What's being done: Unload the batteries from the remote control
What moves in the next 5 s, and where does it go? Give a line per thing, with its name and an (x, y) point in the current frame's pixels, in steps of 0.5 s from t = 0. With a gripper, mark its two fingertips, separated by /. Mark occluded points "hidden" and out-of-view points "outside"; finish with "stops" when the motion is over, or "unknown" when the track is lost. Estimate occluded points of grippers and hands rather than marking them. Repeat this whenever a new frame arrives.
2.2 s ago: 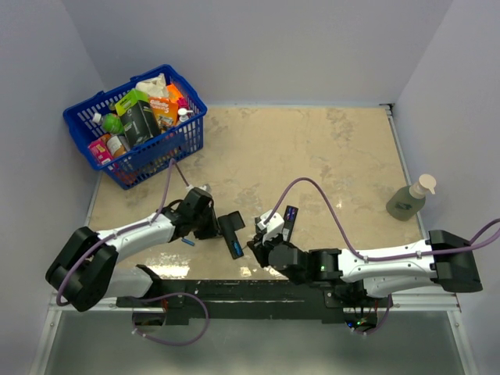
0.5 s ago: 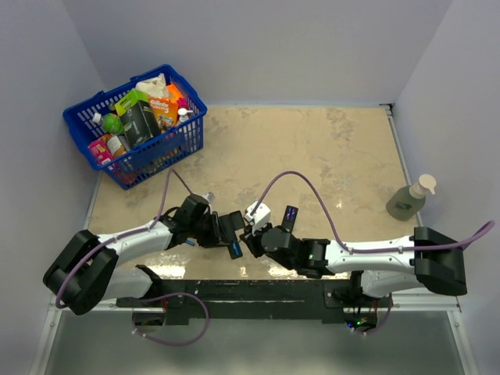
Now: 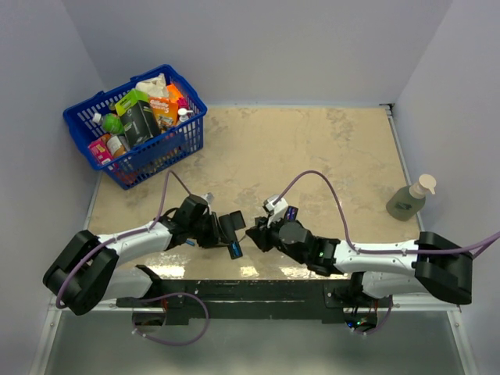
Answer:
blue battery: (236, 248) (235, 248) (234, 248) (233, 248) (232, 249) (232, 249) (231, 249) (231, 249) (225, 255) stops
thin clear-handled screwdriver: (249, 231) (252, 226) (249, 224) (248, 223) (248, 223) (248, 225) (249, 227) (249, 228) (247, 226) (246, 224) (254, 211)
robot's left gripper: (227, 244)/(229, 243) (227, 244)/(229, 243) (227, 244)/(229, 243) (226, 244)/(227, 244) (225, 245)/(226, 245) (224, 247)/(225, 246) (224, 249)/(225, 249) (222, 251)/(223, 251) (219, 249)/(220, 249) (217, 248)/(219, 248) (216, 230)/(229, 227)
robot's right gripper: (248, 230)/(250, 229) (253, 225)/(254, 224) (248, 221)/(249, 221) (246, 221)/(248, 221) (247, 222)/(248, 221) (247, 223)/(249, 222) (248, 226)/(249, 225) (248, 226)/(249, 226) (245, 223)/(246, 223) (243, 224)/(245, 224) (252, 208)/(254, 208)

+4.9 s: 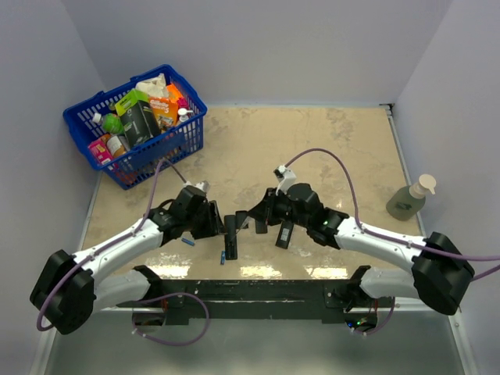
purple battery: hidden (288, 213) (288, 213) (288, 213) (287, 214) (282, 217) (277, 219) (279, 215) (284, 213) stops
purple battery: hidden (292, 214) (292, 214) (292, 214) (290, 214) (284, 215) (279, 216) (282, 214) (287, 212) stops
thin clear-handled screwdriver: (249, 215) (289, 187) (319, 184) (317, 181) (306, 182) (299, 190) (292, 197) (295, 198) (297, 197) (296, 190) (296, 188)
robot's left gripper: (215, 234)/(226, 231) (213, 217)/(236, 218) (211, 212)/(233, 217) (209, 210)/(232, 215) (210, 211)/(232, 216) (210, 211)/(232, 216) (210, 211)/(232, 216) (219, 213)/(239, 216) (225, 214)/(244, 216) (228, 216)/(246, 218) (229, 216)/(247, 217)
robot's right gripper: (250, 212)/(251, 211) (291, 179)/(293, 180) (327, 176)/(329, 177) (314, 171)/(317, 172) (310, 181)/(312, 182) (309, 191)/(311, 192) (292, 194)/(294, 194) (294, 192)/(297, 193) (300, 192)/(302, 193) (298, 176)/(301, 176) (296, 179)/(298, 179)

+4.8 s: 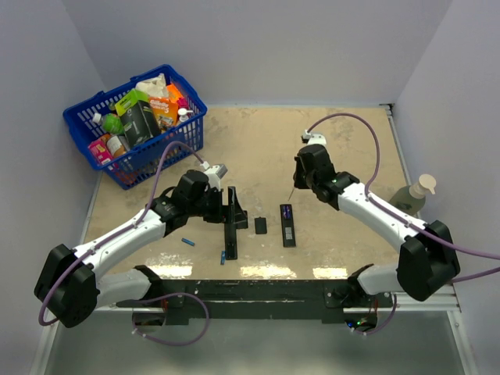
black remote control with white label: (287, 226) (287, 228) (287, 229) (287, 230) (287, 230) (287, 230) (284, 231) (281, 231) (278, 232) stops
purple battery: (285, 213) (286, 215) (286, 216) (285, 216) (285, 216) (284, 217) (281, 218) (277, 218) stops
purple battery: (288, 212) (289, 215) (289, 216) (289, 216) (289, 216) (287, 216) (284, 217) (281, 218) stops
thin clear-handled screwdriver: (295, 185) (298, 193) (299, 198) (300, 202) (299, 201) (296, 201) (293, 202) (293, 205) (294, 207) (296, 209) (297, 210)
robot's left gripper: (229, 216)/(246, 217) (229, 216)/(246, 217) (236, 215)/(252, 216) (254, 202)/(268, 202) (259, 203)/(272, 202) (260, 205)/(272, 203) (259, 206)/(270, 204) (260, 209)/(267, 207) (264, 212)/(269, 211) (268, 211)/(271, 210) (271, 213)/(272, 213)
robot's right gripper: (297, 176)/(299, 176) (299, 186)/(301, 186) (299, 193)/(301, 193) (300, 198)/(302, 198) (299, 197)/(302, 197) (294, 197)/(296, 196) (293, 198)/(296, 198) (291, 202)/(294, 202) (292, 203)/(294, 203) (293, 206)/(295, 206) (296, 208)/(298, 208)

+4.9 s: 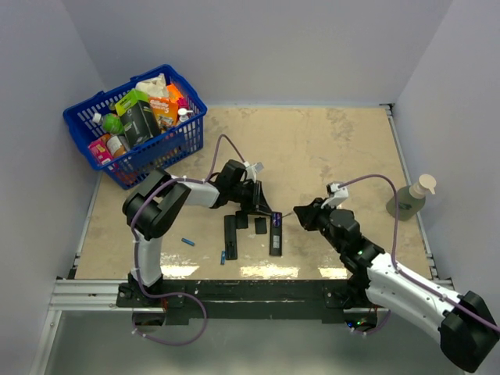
purple battery: (275, 220) (274, 220) (271, 222) (264, 226) stops
thin clear-handled screwdriver: (297, 210) (296, 210) (293, 207) (290, 204) (291, 203) (292, 203) (292, 203) (289, 201) stops
robot's right gripper: (295, 208)/(297, 208) (294, 208)/(296, 208) (291, 205)/(293, 204) (289, 201)/(291, 201) (285, 193)/(287, 192) (293, 200)/(296, 200) (293, 199)/(295, 199) (288, 197)/(291, 197) stops

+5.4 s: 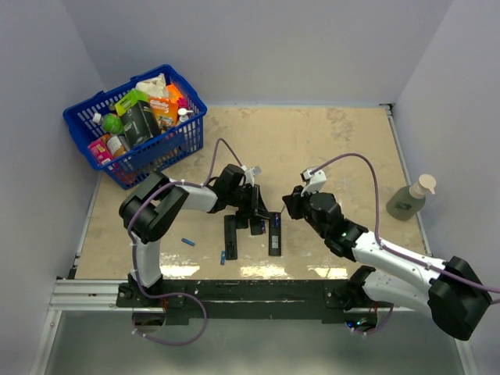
thin clear-handled screwdriver: (286, 202) (281, 204) (284, 204) (283, 203) (279, 204) (285, 211) (286, 211) (285, 209) (284, 209) (291, 213) (292, 212)
robot's right gripper: (284, 198)/(286, 197) (277, 200)/(279, 199) (281, 200)/(283, 199) (283, 200)/(285, 200) (272, 202)/(274, 201) (283, 209)/(285, 208) (283, 208)/(285, 207) (281, 206)/(284, 206) (282, 206)/(284, 205) (290, 211)/(292, 211) (293, 210)/(295, 210)

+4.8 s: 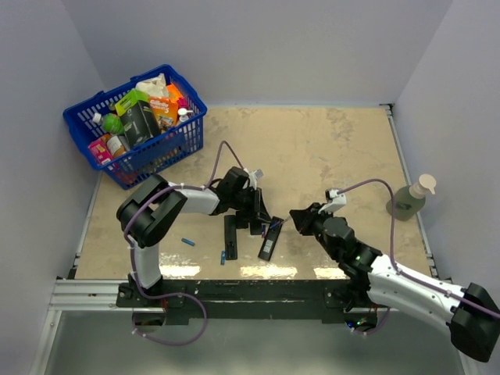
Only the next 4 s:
purple battery: (274, 226) (270, 223) (263, 220) stops
thin clear-handled screwdriver: (293, 214) (291, 209) (287, 205) (287, 184) (303, 204) (305, 211) (305, 215) stops
robot's left gripper: (270, 221)/(271, 220) (266, 210)/(269, 210) (263, 208)/(265, 208) (253, 192)/(258, 193) (214, 182)/(238, 190) (198, 190)/(224, 198) (195, 189)/(221, 197) (200, 188)/(225, 195) (192, 183)/(218, 187)
robot's right gripper: (292, 211)/(294, 211) (290, 207)/(293, 207) (286, 201)/(288, 201) (287, 176)/(290, 177) (303, 196)/(305, 196) (306, 201)/(310, 200) (296, 195)/(310, 193) (275, 176)/(303, 173) (284, 182)/(308, 180)

